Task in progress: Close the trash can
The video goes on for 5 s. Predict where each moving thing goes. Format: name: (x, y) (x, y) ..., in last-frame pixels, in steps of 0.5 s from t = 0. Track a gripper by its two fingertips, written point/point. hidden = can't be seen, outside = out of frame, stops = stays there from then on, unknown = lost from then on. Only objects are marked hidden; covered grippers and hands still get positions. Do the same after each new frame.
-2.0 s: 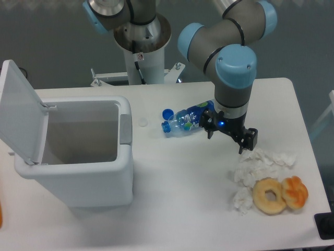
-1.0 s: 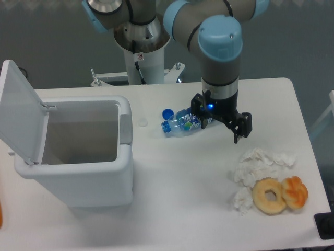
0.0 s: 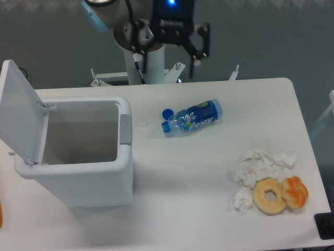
white trash can lid: (21, 114) (21, 114) (21, 114) (21, 114) (21, 114) (21, 114) (22, 114) (27, 115) (33, 117) (43, 120) (53, 124)
gripper: (189, 76)/(148, 71) (129, 60)/(81, 53) (80, 60)/(26, 47) (36, 63)/outside (27, 90)/outside (35, 96)/outside (44, 98)/outside (53, 100)/(4, 92) (73, 103)/(24, 97) (91, 110)/(44, 106) (104, 113)/(59, 110)

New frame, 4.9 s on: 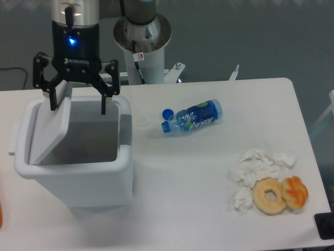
white trash can lid: (51, 123) (58, 126) (64, 128) (70, 131) stops
gripper: (102, 112)/(56, 109) (113, 116)/(69, 113) (125, 121)/(82, 119) (132, 125)/(91, 122) (141, 131)/(101, 129) (145, 132)/(106, 129) (146, 133)/(107, 131) (146, 135)/(108, 132) (146, 136)/(108, 133) (162, 132)/(123, 129) (206, 129)/(168, 126)

